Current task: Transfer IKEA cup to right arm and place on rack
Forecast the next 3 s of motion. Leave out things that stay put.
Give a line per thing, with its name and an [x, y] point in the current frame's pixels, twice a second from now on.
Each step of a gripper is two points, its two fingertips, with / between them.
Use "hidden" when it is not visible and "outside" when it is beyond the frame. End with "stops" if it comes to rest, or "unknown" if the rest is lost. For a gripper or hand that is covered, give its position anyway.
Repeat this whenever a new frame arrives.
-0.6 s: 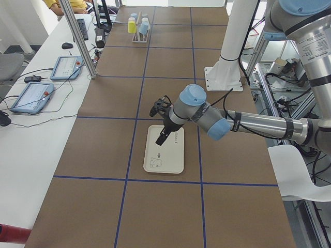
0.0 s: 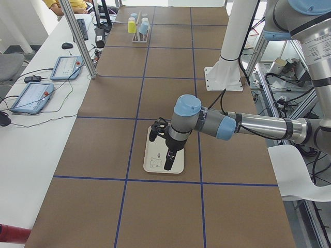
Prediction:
robot's left gripper: [169, 170]/[173, 154] [173, 176]/[179, 160] [171, 174]/[177, 158] [172, 172]/[177, 155] [168, 167]/[174, 150] [169, 170]/[175, 153] [170, 172]/[176, 154]

